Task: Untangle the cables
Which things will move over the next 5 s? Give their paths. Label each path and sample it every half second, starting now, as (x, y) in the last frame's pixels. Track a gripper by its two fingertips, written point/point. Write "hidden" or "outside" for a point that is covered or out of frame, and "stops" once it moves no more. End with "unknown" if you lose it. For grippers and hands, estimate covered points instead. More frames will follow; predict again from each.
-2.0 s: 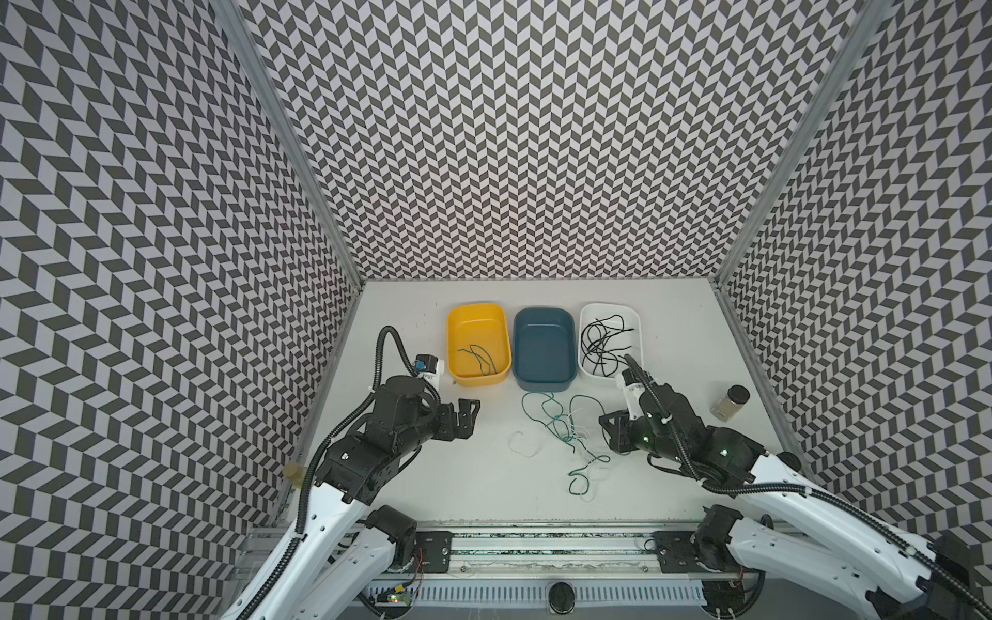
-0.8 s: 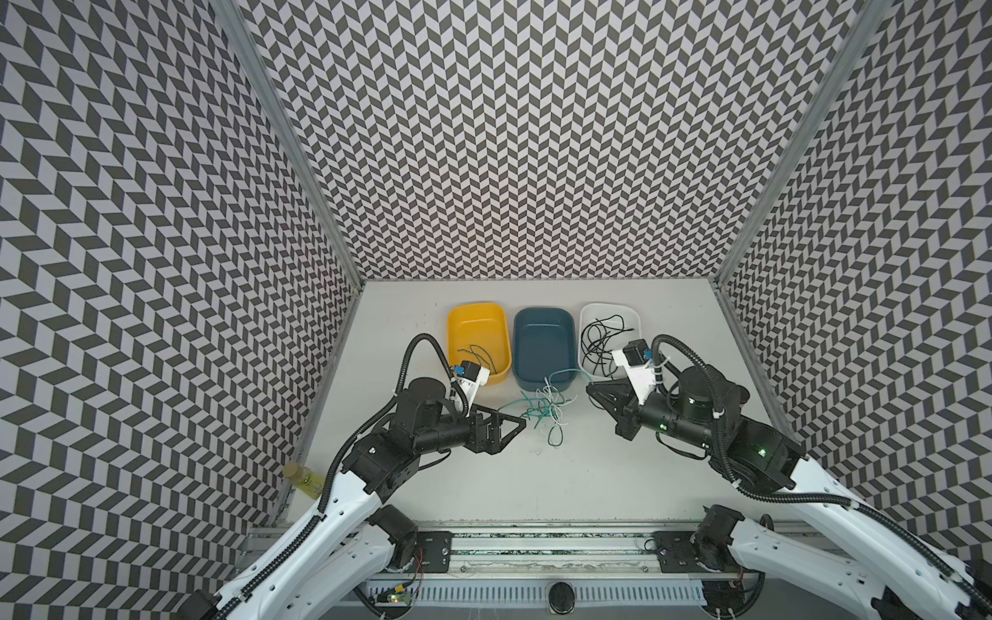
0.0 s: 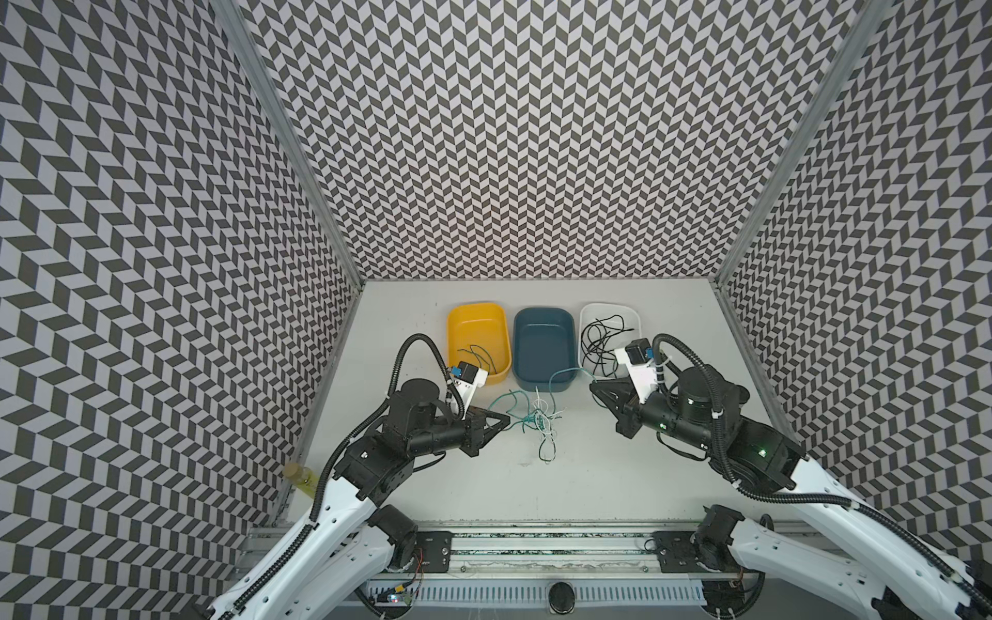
green cable: (535, 406) (524, 401) (522, 403) (520, 403) (512, 392) (492, 388) (497, 385) (503, 379) (506, 377) (505, 372) (490, 360)
green cable: (533, 417) (510, 411) (520, 422) (525, 421) (534, 417) (515, 445) (513, 453) (523, 441) (526, 435) (527, 424) (531, 413)
white cable: (541, 423) (519, 415) (525, 427) (530, 434) (529, 436) (495, 464) (493, 462) (501, 445) (505, 438) (511, 435) (520, 432)
short black cable: (547, 443) (518, 431) (518, 439) (521, 429) (530, 425) (511, 451) (510, 455) (517, 444) (519, 439) (521, 429) (528, 417)
robot's left gripper: (508, 419)/(509, 420) (472, 412)/(473, 412) (463, 409)/(464, 410) (481, 404)/(481, 404) (496, 392)/(496, 392) (472, 370)/(473, 370) (491, 357)/(491, 357) (496, 352)/(496, 352) (498, 354)/(498, 355) (495, 355)/(496, 355) (482, 345)/(482, 345)
robot's right gripper: (590, 383)/(590, 383) (636, 375)/(636, 375) (632, 386)/(632, 386) (604, 397)/(615, 394) (556, 430)/(566, 420) (556, 420)/(570, 412) (540, 445)/(550, 429) (543, 441)/(557, 422) (545, 430)/(562, 415) (541, 432)/(552, 425) (549, 428)/(550, 427)

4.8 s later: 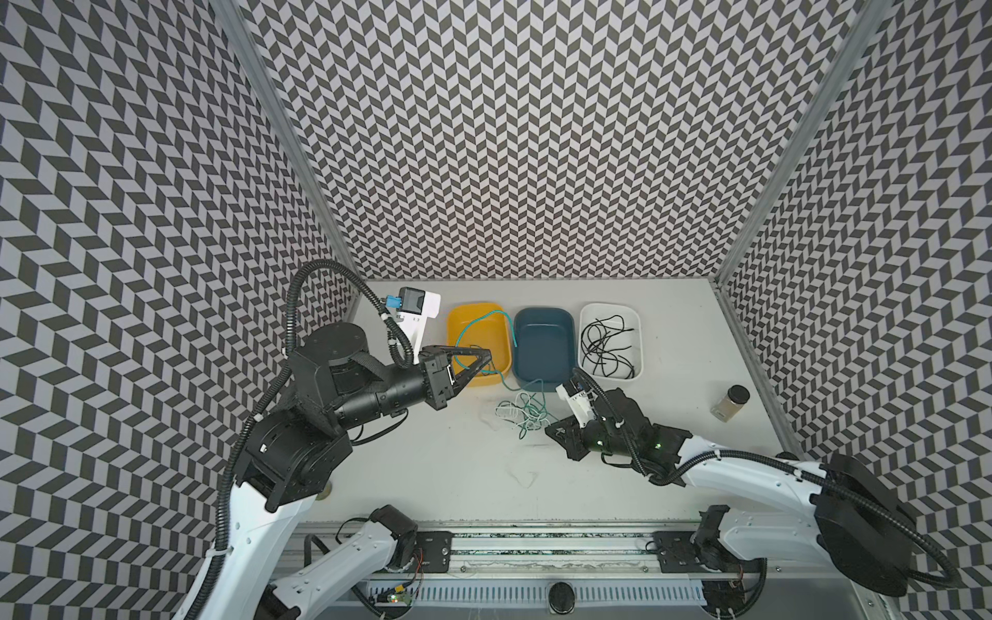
green cable: (502, 366) (471, 350) (461, 321) (450, 292) (436, 290) (458, 272) (466, 282) (464, 313) (470, 326) (468, 336) (466, 340)
green cable: (527, 412) (538, 414) (544, 417) (550, 420) (558, 422) (557, 427) stops
white cable: (519, 432) (522, 431) (532, 430) (542, 429) (547, 430) (546, 434) stops
short black cable: (524, 414) (535, 422) (539, 425) (544, 429) (552, 434) (553, 441) (550, 443) stops
robot's left gripper: (490, 354)/(491, 354) (452, 328)/(452, 328) (421, 298)/(421, 298) (390, 249)/(391, 250) (394, 254)/(395, 254) (440, 234)/(441, 234) (443, 241)/(444, 242) (464, 279)/(465, 279) (472, 333)/(472, 333) (474, 352)/(475, 352) (474, 367)/(475, 367)
robot's right gripper: (545, 428)/(547, 427) (557, 431)/(558, 431) (572, 434)/(572, 434) (584, 446)/(584, 446) (588, 445)/(588, 445) (583, 450)/(583, 450) (580, 450)/(580, 450) stops

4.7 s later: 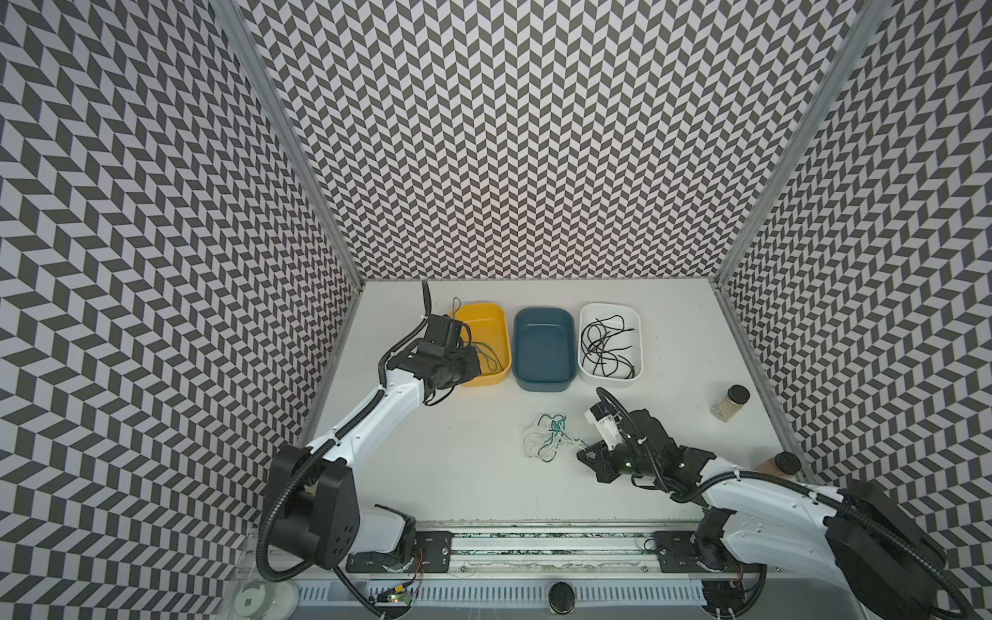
robot's left gripper: (473, 366)/(474, 366) (477, 364)/(478, 364) (480, 355)/(480, 354) (479, 361)/(482, 361) (475, 360)/(486, 357) (467, 331)/(485, 326) (462, 340)/(481, 335) (495, 401)/(514, 399) (546, 429)/(566, 436) (544, 428)/(562, 434) (558, 433)/(559, 433)

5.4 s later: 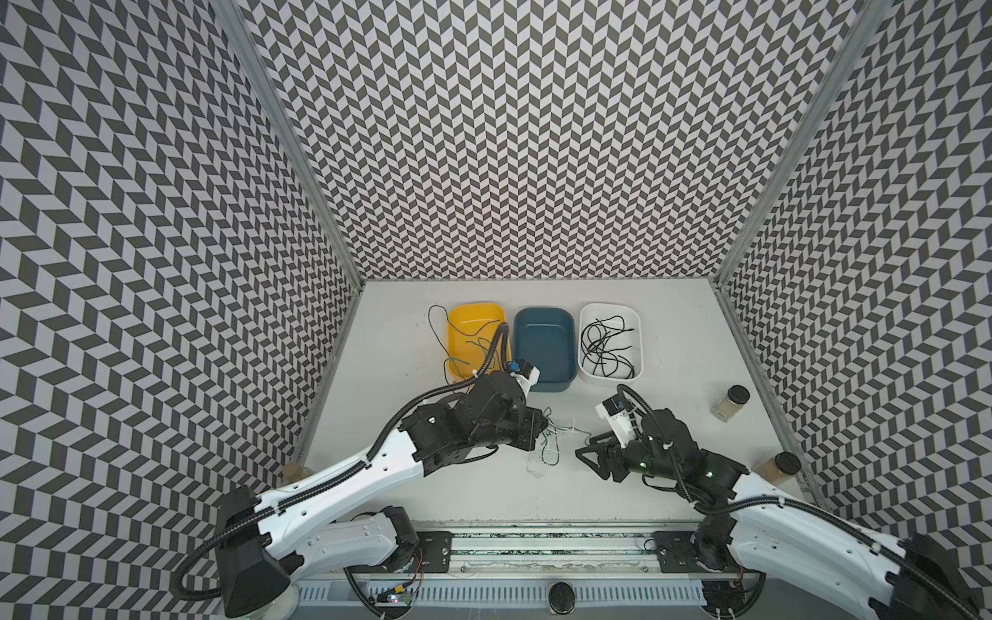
green cable: (546, 428) (553, 429) (563, 434) (569, 436) (569, 437) (547, 435) (564, 406) (547, 422) (544, 434) (543, 436) (543, 463)
white cable: (546, 445) (553, 441) (559, 443) (565, 443) (566, 447) (553, 438) (550, 426) (538, 448) (530, 459) (527, 460) (532, 482)
short black cable: (550, 448) (559, 446) (567, 447) (575, 448) (577, 452) (548, 455) (547, 414) (539, 442) (543, 457) (541, 459) (552, 481)
robot's left gripper: (546, 422)/(546, 422) (546, 413)/(547, 413) (555, 416)/(556, 416) (564, 423)/(564, 423) (562, 421)/(562, 421) (526, 421)/(527, 421) (468, 391)/(468, 391) (497, 423)/(511, 426) (511, 428)/(527, 431) (499, 425)/(517, 431) (508, 428)/(524, 434)
robot's right gripper: (576, 451)/(588, 442) (574, 451)/(581, 442) (567, 434)/(577, 427) (568, 421)/(577, 416) (579, 414)/(579, 414) (594, 413)/(594, 413) (621, 422)/(621, 422) (607, 419)/(607, 419) (600, 421)/(600, 421) stops

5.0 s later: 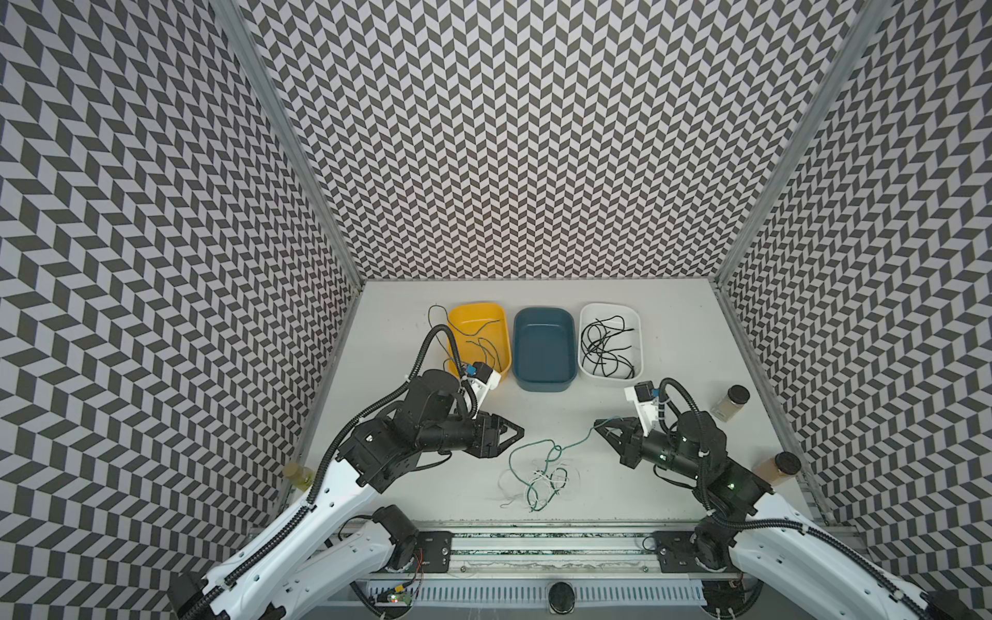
green cable: (543, 463) (544, 462) (545, 460) (549, 446) (554, 426) (558, 406) (559, 409) (562, 411) (557, 408) (551, 404) (546, 388)
white cable: (532, 482) (526, 483) (520, 483) (523, 473) (532, 456) (539, 440) (543, 440) (545, 440) (546, 438) (546, 435) (550, 415)
short black cable: (552, 481) (547, 479) (543, 478) (544, 467) (548, 448) (552, 431) (554, 429) (560, 428) (559, 427) (556, 426) (555, 408)
robot's left gripper: (508, 428)/(524, 434) (518, 434)/(531, 439) (515, 449)/(526, 454) (522, 450)/(522, 450) (528, 410)/(528, 410) (542, 400)/(543, 400) (546, 398)/(546, 398) (553, 401)/(553, 401) (556, 400)/(556, 400) (536, 399)/(537, 399) (528, 383)/(528, 383)
robot's right gripper: (595, 424)/(595, 424) (593, 425)/(593, 425) (593, 425)/(593, 425) (592, 423)/(595, 421) (595, 413)/(609, 405) (568, 427)/(581, 421) (565, 436)/(578, 428) (561, 426)/(574, 418) (561, 420)/(574, 410) (570, 410)/(570, 410) (566, 445)/(579, 433)

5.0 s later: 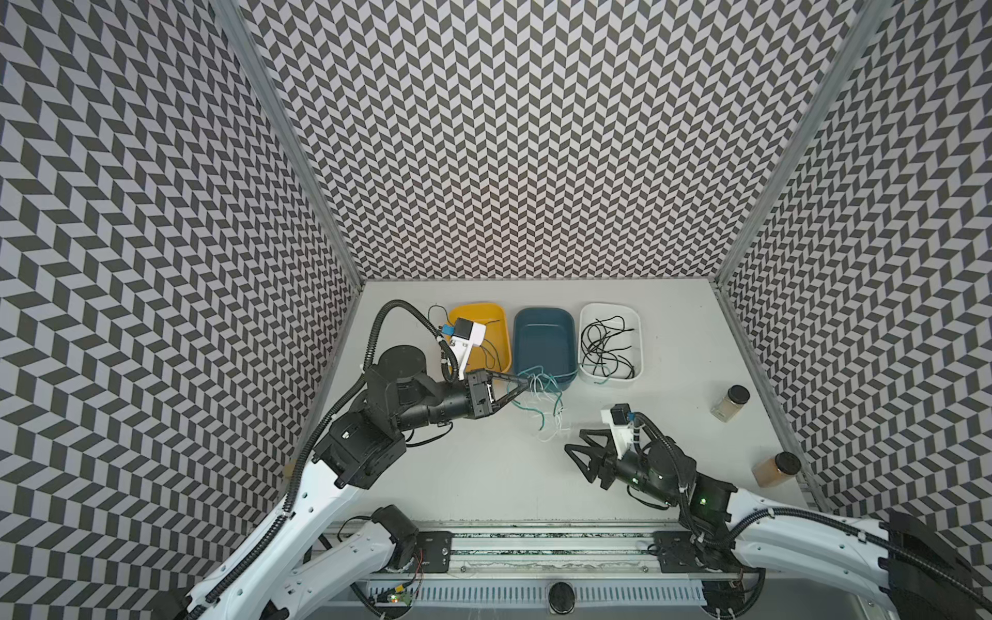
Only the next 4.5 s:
green cable: (546, 388) (546, 382) (546, 384) (545, 384) (535, 385) (479, 354) (468, 342) stops
white cable: (550, 415) (556, 415) (552, 415) (553, 415) (556, 413) (572, 411) (586, 429) (588, 446) (586, 453) (580, 455)
short black cable: (555, 408) (556, 403) (553, 405) (554, 406) (556, 405) (571, 407) (589, 426) (595, 442) (596, 446) (594, 451)
robot's left gripper: (528, 383)/(528, 383) (528, 374)/(528, 374) (524, 377)/(524, 377) (522, 377)/(522, 377) (507, 377)/(507, 377) (457, 359)/(458, 359) (441, 359)/(442, 359) (466, 320)/(467, 320) (474, 322)/(479, 321) (468, 310)/(486, 306)
robot's right gripper: (566, 445)/(579, 433) (575, 447)/(591, 433) (572, 442)/(588, 428) (559, 438)/(571, 427) (573, 426)/(573, 426) (615, 412)/(615, 412) (625, 412)/(625, 412) (618, 424)/(618, 424) stops

